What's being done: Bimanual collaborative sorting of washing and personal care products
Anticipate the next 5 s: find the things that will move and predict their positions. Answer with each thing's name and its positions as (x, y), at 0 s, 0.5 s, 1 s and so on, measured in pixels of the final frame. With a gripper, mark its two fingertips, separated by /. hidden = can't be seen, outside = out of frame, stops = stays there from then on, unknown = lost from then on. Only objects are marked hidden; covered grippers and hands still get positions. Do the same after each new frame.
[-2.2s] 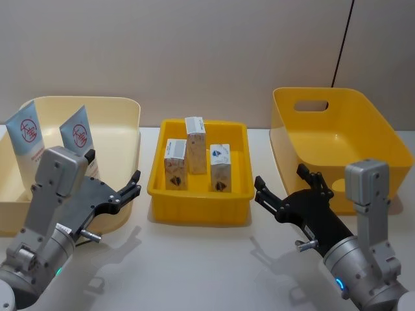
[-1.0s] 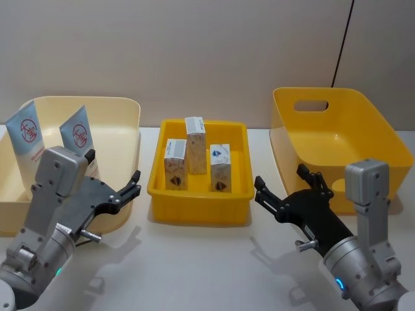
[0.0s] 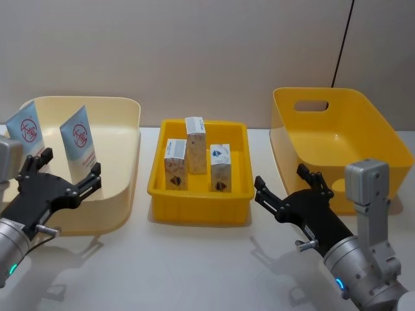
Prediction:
blue and white cleanser tube: (82, 154) (82, 154) (82, 154) (82, 154) (82, 154) (86, 153) (87, 142) (87, 130) (88, 109) (108, 95) (145, 107)
robot's left gripper: (46, 148)/(93, 163) (41, 155)/(85, 161) (43, 151)/(84, 153) (52, 142)/(92, 144) (65, 138)/(103, 140) (76, 137)/(101, 139) (83, 138)/(95, 139) (82, 126)/(93, 128) (78, 85)/(89, 87) (98, 65)/(109, 69) (143, 80)/(151, 85)

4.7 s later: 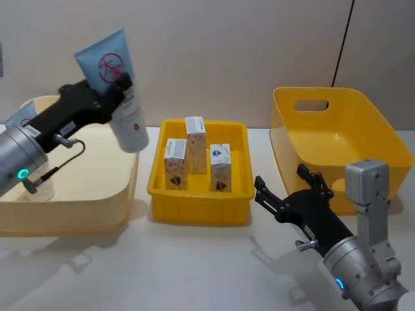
blue and white cleanser tube: (118, 92) (164, 117) (191, 136) (196, 140) (201, 144) stops
robot's left gripper: (114, 68)/(123, 72) (165, 93)/(173, 98) (192, 112)/(200, 118) (201, 119)/(209, 125) (203, 120)/(211, 127) (204, 121)/(212, 127) stops
robot's right gripper: (258, 180)/(299, 167) (258, 180)/(299, 167) (256, 180)/(298, 167) (248, 177)/(286, 160) (241, 174)/(274, 153) (217, 181)/(244, 155) (198, 188)/(225, 159) (189, 185)/(217, 154) (174, 177)/(202, 149) (173, 170)/(191, 151) (172, 168)/(188, 152)

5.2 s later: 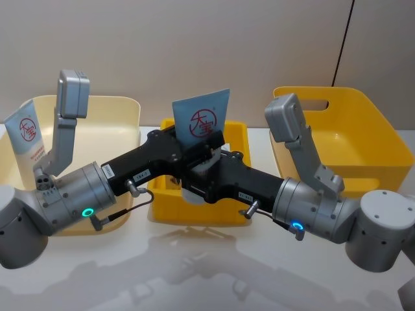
blue and white cleanser tube: (200, 144) (207, 143) (238, 136) (287, 121) (330, 101) (360, 85) (360, 92) (351, 107) (346, 137) stops
robot's right gripper: (173, 167)/(188, 152) (175, 167)/(189, 153) (209, 156)/(223, 144) (260, 138)/(276, 128) (306, 111)/(325, 103) (336, 95)/(356, 90) (338, 108)/(358, 104) (330, 117)/(353, 112) (320, 121)/(360, 114) (320, 121)/(359, 113) (323, 115)/(365, 108)

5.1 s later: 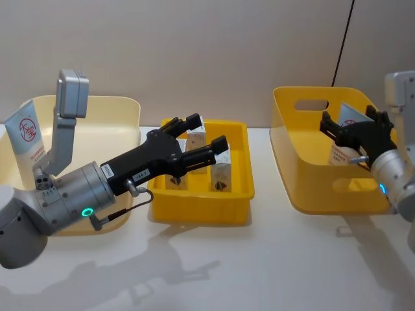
robot's left gripper: (196, 113)/(222, 135) (196, 113)/(222, 135) (196, 113)/(222, 135) (191, 118)/(219, 140) (169, 132)/(201, 154) (144, 142)/(180, 163) (115, 147)/(155, 168) (91, 149)/(134, 170) stops
robot's right gripper: (325, 115)/(367, 108) (336, 112)/(380, 105) (329, 104)/(374, 95) (307, 124)/(350, 113) (262, 175)/(303, 163) (258, 180)/(299, 167) (258, 180)/(299, 167) (255, 180)/(297, 167) (240, 176)/(280, 162) (225, 168)/(264, 153) (214, 162)/(252, 146)

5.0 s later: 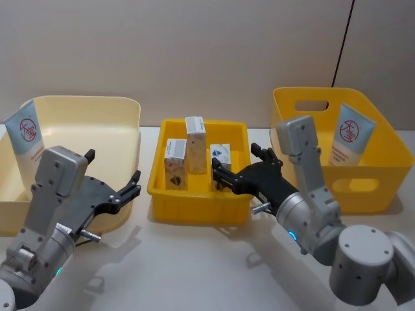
small carton with blue logo: (220, 168) (220, 168) (220, 168) (220, 168) (220, 168) (222, 161) (235, 136) (248, 111) (274, 90) (313, 86) (323, 103)
robot's right gripper: (214, 162)/(252, 146) (206, 158)/(244, 144) (199, 161)/(236, 147) (198, 166)/(234, 153) (202, 167)/(233, 156) (210, 165)/(227, 159) (211, 152)/(228, 146) (223, 119)/(242, 113) (266, 86)/(286, 81) (306, 86)/(328, 82) (314, 104)/(335, 102)

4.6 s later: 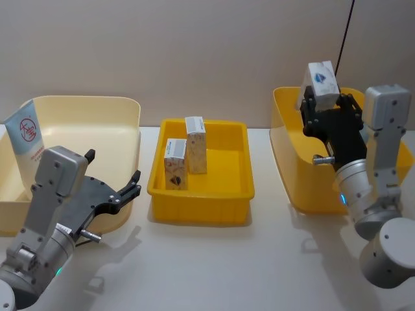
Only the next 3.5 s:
small carton with blue logo: (318, 89) (324, 107) hidden hidden (311, 163) stops
robot's right gripper: (310, 89)/(332, 86) (314, 107)/(335, 105) (313, 119)/(334, 117) (303, 123)/(343, 120) (301, 125)/(345, 122) (300, 123)/(344, 120) (291, 117)/(336, 112) (281, 137)/(324, 129)

